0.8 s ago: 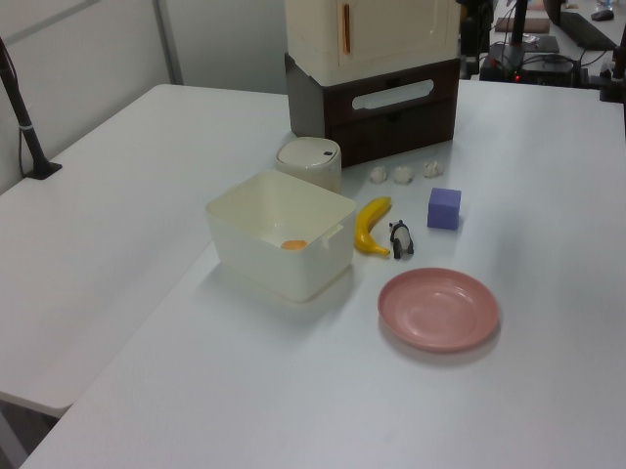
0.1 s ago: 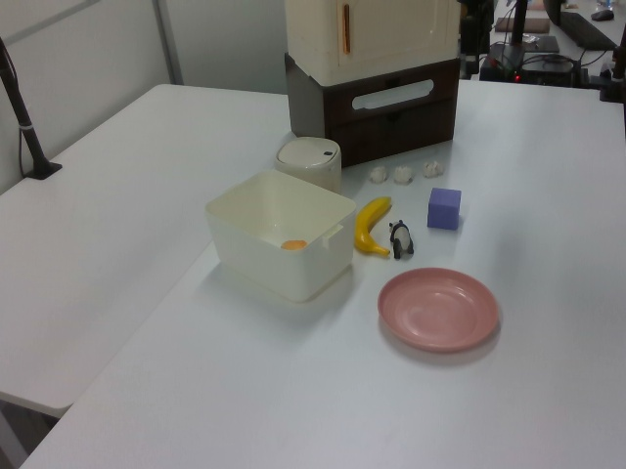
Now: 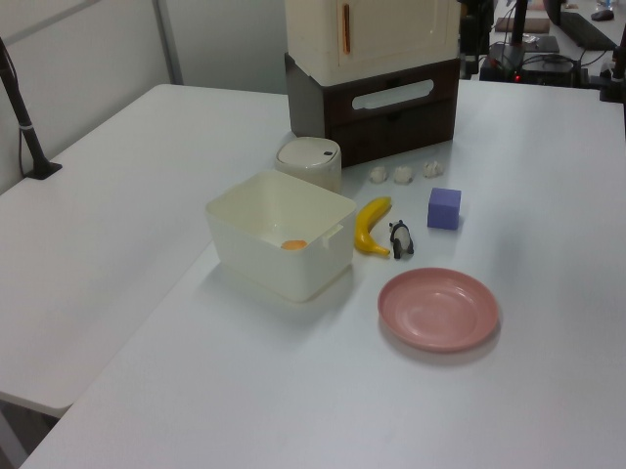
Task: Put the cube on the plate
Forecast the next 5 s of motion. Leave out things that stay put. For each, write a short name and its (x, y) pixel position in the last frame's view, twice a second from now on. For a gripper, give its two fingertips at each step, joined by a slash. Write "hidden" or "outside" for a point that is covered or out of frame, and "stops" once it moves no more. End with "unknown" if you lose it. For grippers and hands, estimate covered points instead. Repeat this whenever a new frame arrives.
purple cube: (444, 209) (444, 209) (444, 209) (444, 209) (444, 209) (441, 210) (440, 203) (438, 199) (437, 198) (437, 196) (442, 191)
gripper: (484, 55)/(473, 74) (484, 57)/(473, 75) (470, 76)/(459, 92) (466, 119)/(458, 137) (450, 163)/(444, 185) (440, 203)/(438, 220) (440, 210)/(440, 211) (437, 166)/(434, 186) (447, 170)/(445, 197) (444, 183)/(442, 201) (449, 172)/(447, 188)

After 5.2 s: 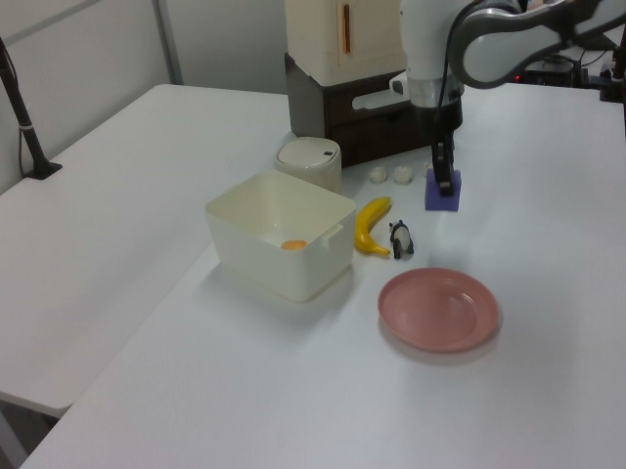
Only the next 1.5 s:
purple cube: (443, 190) (431, 258) (426, 301) (425, 309)
gripper: (449, 178)/(448, 193) (437, 245)/(434, 265) (434, 239)/(427, 274) (443, 131)/(425, 155)

